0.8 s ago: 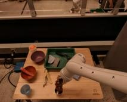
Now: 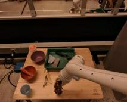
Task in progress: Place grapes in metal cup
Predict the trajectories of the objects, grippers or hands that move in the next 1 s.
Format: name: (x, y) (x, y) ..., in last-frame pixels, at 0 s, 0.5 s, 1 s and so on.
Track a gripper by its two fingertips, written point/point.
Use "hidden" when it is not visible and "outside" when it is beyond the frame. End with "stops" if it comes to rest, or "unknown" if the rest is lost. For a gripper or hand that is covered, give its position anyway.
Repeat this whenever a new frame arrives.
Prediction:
robot's right gripper: (59, 84)/(58, 83) (62, 87)/(54, 82) (65, 89)/(51, 81)

